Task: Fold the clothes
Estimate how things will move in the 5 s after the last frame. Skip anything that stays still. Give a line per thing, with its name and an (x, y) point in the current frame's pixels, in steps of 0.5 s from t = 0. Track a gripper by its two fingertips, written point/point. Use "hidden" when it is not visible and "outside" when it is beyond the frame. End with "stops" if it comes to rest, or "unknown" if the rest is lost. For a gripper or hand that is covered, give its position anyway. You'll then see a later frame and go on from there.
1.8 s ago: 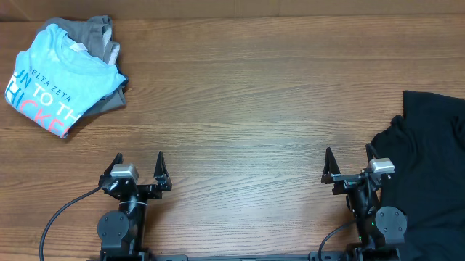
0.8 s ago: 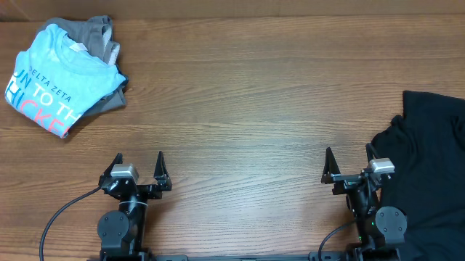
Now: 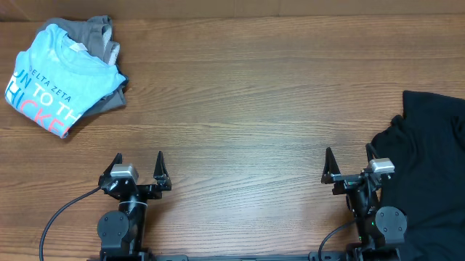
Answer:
black t-shirt: (432, 178) (432, 178) (432, 178) (432, 178) (432, 178) (419, 171) (403, 163) (352, 163) (339, 164) (338, 164) (324, 161)
robot's left gripper: (120, 155)/(158, 152) (128, 154)/(164, 152) (123, 147)/(165, 153) (123, 127)/(165, 128) (137, 141)/(174, 136) (139, 141)/(176, 136) (139, 138)/(176, 133) (136, 129)/(173, 125) (163, 111)/(200, 114) (215, 122)/(244, 128) (229, 144)/(249, 149)
robot's right gripper: (328, 149)/(366, 146) (326, 150)/(363, 145) (321, 156)/(354, 147) (318, 136)/(351, 138) (321, 131)/(351, 144) (371, 134)/(389, 155) (331, 126)/(332, 127) (208, 152)/(222, 151) (278, 103)/(300, 110) (328, 107)/(351, 120) (328, 111)/(353, 123)

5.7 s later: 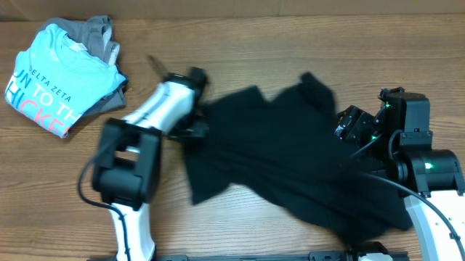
black t-shirt: (295, 155) (258, 154) (256, 154) (259, 150) (282, 132) (292, 122) (291, 122) (288, 122) (274, 125) (267, 128) (267, 128)
robot's left gripper: (186, 141)/(186, 141) (145, 129)/(154, 127) (142, 119)/(157, 115) (147, 119)/(162, 115) (152, 118)/(167, 114) (175, 92)/(203, 95) (183, 116)/(206, 118) (187, 128)/(187, 128) (160, 130)/(160, 130) (158, 131)/(160, 130) (151, 124)/(162, 121)
robot's right gripper: (337, 118)/(363, 132) (328, 126)/(354, 140) (312, 139)/(336, 147) (322, 130)/(322, 131) (347, 65)/(352, 67) (350, 62)/(377, 79) (352, 102)/(383, 123) (353, 130)/(379, 153) (351, 163)/(360, 173) (363, 156)/(381, 176) (346, 171)/(366, 190)

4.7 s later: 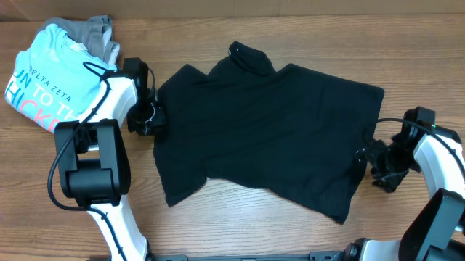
black t-shirt: (267, 128) (267, 128) (267, 128) (259, 127) (247, 124) (232, 120) stops
robot's left gripper: (155, 133)/(162, 131) (148, 103)/(162, 101) (193, 71)/(219, 79) (203, 73)/(212, 76) (167, 73)/(168, 73) (154, 60)/(166, 59) (134, 65)/(159, 63) (138, 101)/(165, 98) (141, 117)/(165, 113) (147, 148)/(169, 144) (158, 177)/(177, 173)
robot's right gripper: (353, 162)/(373, 182) (355, 148)/(370, 163) (347, 129)/(362, 144) (346, 133)/(362, 147) (350, 133)/(369, 148) (334, 162)/(347, 173) (317, 185)/(328, 195) (318, 193)/(328, 207) (327, 199)/(327, 199) (332, 199)/(338, 208) (332, 195)/(340, 208)

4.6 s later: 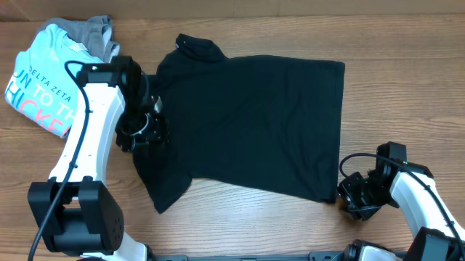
robot's left gripper: (148, 152)/(169, 148) (162, 182)/(182, 180) (168, 196)/(185, 200) (169, 200)/(185, 203) (168, 200)/(170, 201) (168, 193)/(184, 197) (168, 194)/(169, 194) (163, 166)/(169, 168) (164, 162)/(173, 164) (156, 148)/(189, 155) (163, 151)/(196, 155)
robot's right gripper: (332, 196)/(340, 209) (332, 195)/(340, 207) (332, 194)/(341, 207) (332, 193)/(341, 206) (332, 192)/(341, 205) (332, 192)/(341, 205) (332, 192)/(341, 204) (332, 192)/(341, 204) (332, 191)/(341, 203) (331, 190)/(343, 204) (327, 185)/(345, 209)

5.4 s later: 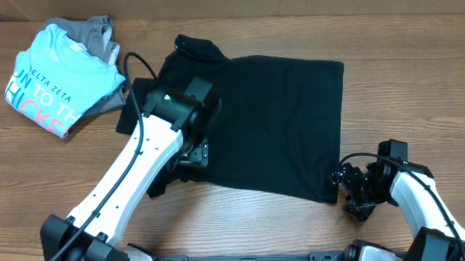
robot's left gripper: (155, 158)/(191, 159) (167, 182)/(189, 184) (177, 178)/(192, 179) (176, 189)/(176, 189) (189, 194)/(189, 194) (185, 205)/(203, 208) (150, 191)/(183, 187) (132, 191)/(163, 177) (138, 185)/(167, 171) (138, 183)/(168, 170) (148, 181)/(149, 181)
robot's right gripper: (325, 182)/(344, 208) (325, 181)/(344, 207) (325, 181)/(344, 207) (325, 181)/(344, 207) (325, 181)/(344, 207) (327, 176)/(345, 201) (343, 173)/(359, 199) (332, 178)/(344, 196) (330, 199)/(330, 200) (335, 206)/(335, 206) (336, 203)/(336, 204)

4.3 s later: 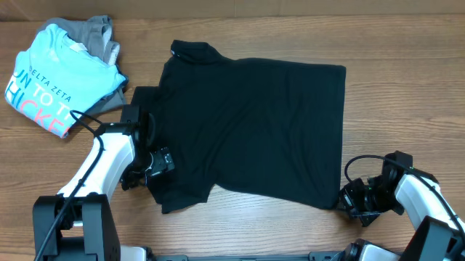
black t-shirt: (236, 128) (232, 130) (228, 132) (225, 134) stops
robot's left gripper: (138, 184)/(168, 171) (151, 182)/(161, 178) (136, 187)/(143, 183) (124, 171)/(144, 162) (114, 183)/(149, 170) (140, 202)/(172, 188) (148, 228)/(173, 212) (146, 232)/(168, 214) (148, 229)/(172, 207) (163, 221)/(170, 214) (157, 211)/(158, 210)
robot's right gripper: (334, 208)/(334, 208) (336, 203)/(336, 203) (335, 201)/(337, 205) (331, 184)/(346, 206) (333, 176)/(350, 201) stops

